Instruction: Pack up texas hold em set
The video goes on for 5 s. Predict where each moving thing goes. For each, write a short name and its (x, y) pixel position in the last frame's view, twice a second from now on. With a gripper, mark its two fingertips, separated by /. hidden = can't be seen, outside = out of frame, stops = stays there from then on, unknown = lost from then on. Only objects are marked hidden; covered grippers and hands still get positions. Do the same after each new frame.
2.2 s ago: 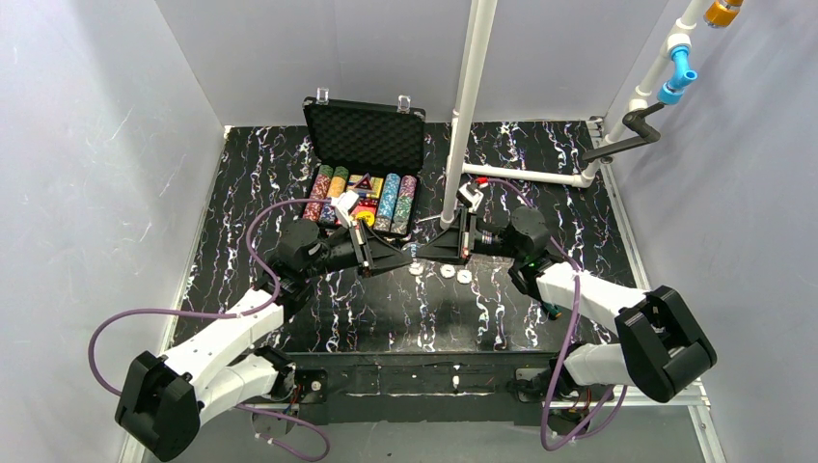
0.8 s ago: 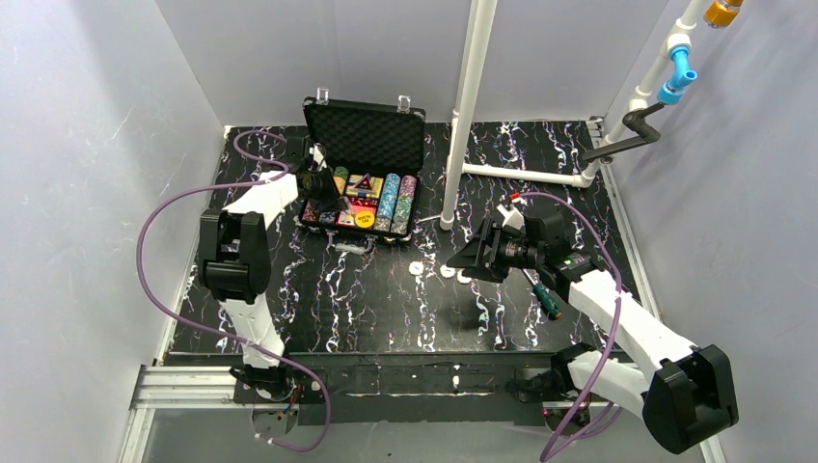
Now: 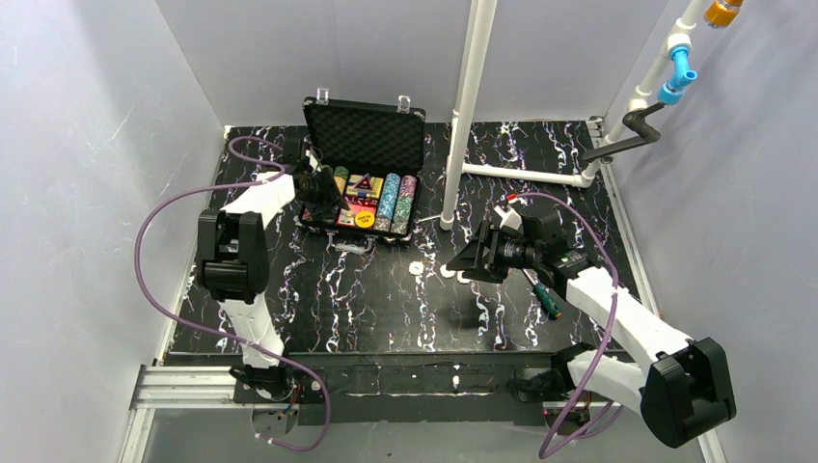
white poker chip: (464, 276) (464, 276) (464, 276) hidden (464, 276) (462, 277) (461, 278) (461, 278) hidden hidden (449, 270)
left gripper: (349, 208)/(332, 216) (369, 250)/(357, 256) (386, 286)/(378, 291) stops
right gripper: (446, 266)/(461, 275) (454, 273)/(469, 276) (460, 280)/(475, 278) (452, 283)/(471, 282) (452, 283)/(471, 282) (452, 283)/(470, 281) (453, 283)/(469, 282) (454, 284)/(469, 283) (455, 284)/(469, 283) (457, 288)/(470, 286) (446, 278)/(459, 274)

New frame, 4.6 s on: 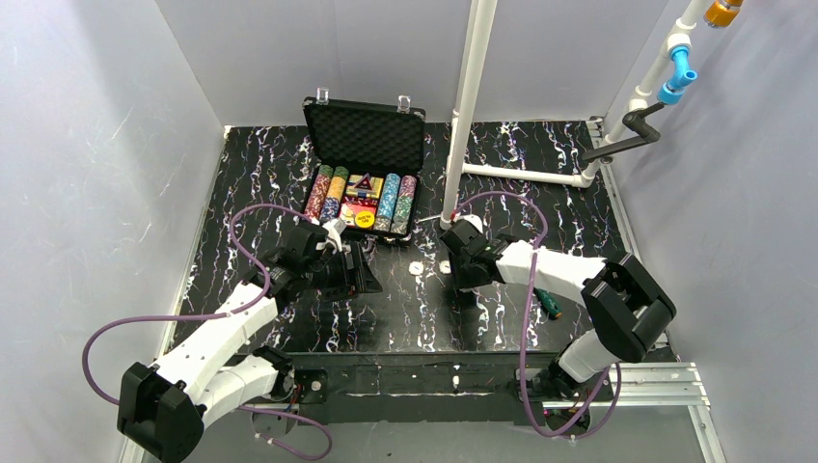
left gripper: (382, 289)/(376, 294) (382, 289)/(376, 294) (382, 289)/(376, 294) (386, 292)/(378, 296) (405, 292)/(389, 291) (422, 282)/(402, 285) (423, 278)/(407, 284) (419, 281)/(408, 286) (416, 282)/(406, 287) (416, 278)/(401, 281) (418, 273)/(397, 273)
right gripper: (458, 289)/(470, 287) (442, 274)/(456, 269) (441, 274)/(455, 269) (438, 272)/(456, 267) (454, 277)/(467, 275) (481, 281)/(492, 289) (483, 288)/(495, 297) (482, 290)/(495, 299) (482, 290)/(495, 299) (474, 289)/(488, 294) (464, 288)/(479, 288)

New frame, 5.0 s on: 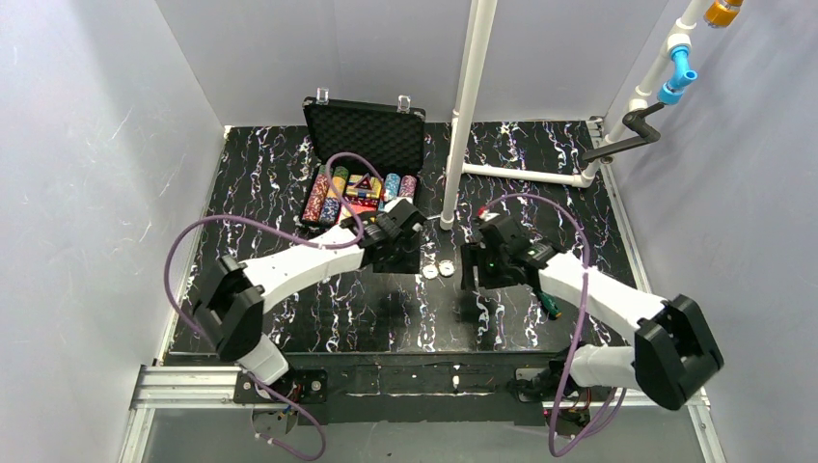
white poker chip: (429, 271) (429, 271) (429, 271) (429, 271) (429, 271) (429, 271) hidden hidden hidden hidden (446, 267)
left gripper: (418, 272)/(396, 272) (393, 275)/(384, 286) (376, 280)/(370, 295) (374, 282)/(367, 298) (375, 282)/(370, 298) (376, 281)/(371, 298) stops
right gripper: (463, 288)/(478, 288) (429, 280)/(447, 272) (421, 280)/(437, 269) (421, 281)/(437, 270) (424, 280)/(438, 270) (425, 278)/(437, 269) (423, 279)/(435, 270) (425, 276)/(437, 268) (432, 274)/(444, 266) (441, 274)/(454, 265) (439, 278)/(457, 266)

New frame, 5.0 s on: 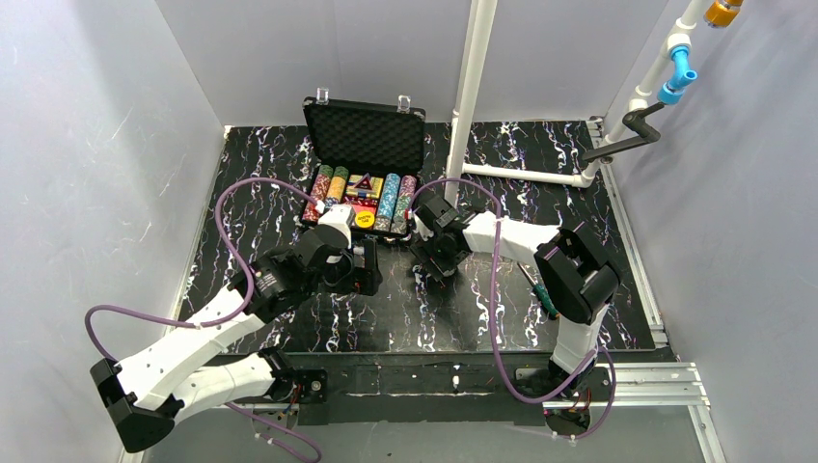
left gripper: (381, 279)/(376, 294) (381, 279)/(375, 294) (381, 279)/(374, 294) (381, 279)/(374, 294) (381, 279)/(374, 294) (382, 279)/(374, 294) (383, 278)/(375, 292) (381, 259)/(362, 272) (399, 255)/(386, 274) (408, 253)/(400, 273) (416, 254)/(411, 273)
right gripper: (438, 279)/(458, 266) (438, 279)/(458, 266) (440, 275)/(455, 266) (440, 275)/(455, 267) (441, 278)/(455, 269) (439, 276)/(454, 268) (441, 277)/(455, 268) (434, 274)/(448, 268) (424, 276)/(438, 272) (418, 275)/(432, 271) (415, 276)/(429, 272)

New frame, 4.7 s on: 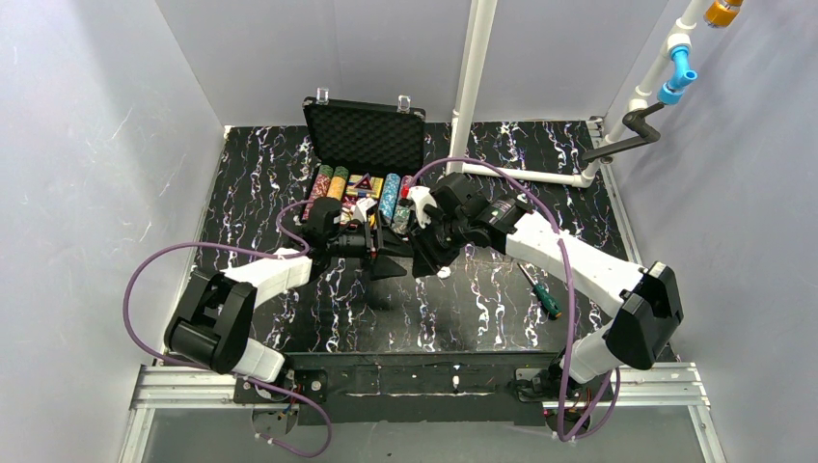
left gripper: (413, 252)/(406, 272) (418, 255)/(414, 274) (416, 253)/(413, 268) (383, 225)/(378, 232) (393, 215)/(384, 226) (396, 214)/(387, 225) (401, 217)/(390, 227) (403, 219)/(391, 229) (402, 220)/(390, 230) (400, 221)/(387, 233) (404, 211)/(389, 235)
right gripper: (415, 275)/(429, 271) (415, 277)/(429, 273) (421, 279)/(435, 278) (457, 281)/(470, 294) (462, 287)/(479, 302) stops

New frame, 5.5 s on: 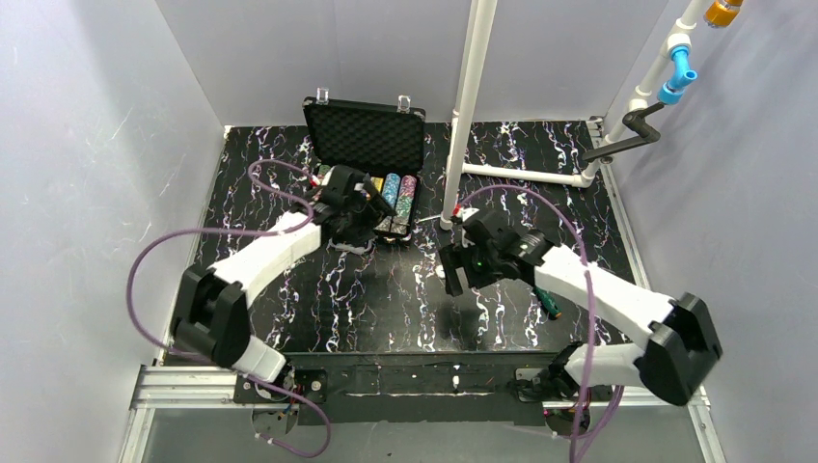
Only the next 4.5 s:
left gripper: (395, 212)/(372, 237) (379, 263)/(356, 274) (384, 274)/(356, 283) (386, 276)/(358, 284) (388, 276)/(360, 284) (392, 276)/(364, 283) (398, 275)/(374, 284) (409, 271)/(391, 284) (445, 273)/(422, 272) (447, 278)/(426, 277)
right gripper: (450, 294)/(470, 288) (432, 275)/(458, 268) (431, 278)/(458, 270) (432, 278)/(456, 270) (433, 276)/(454, 269) (435, 275)/(451, 269) (436, 278)/(449, 272) (443, 281)/(455, 277) (481, 279)/(497, 285) (488, 282)/(501, 293)

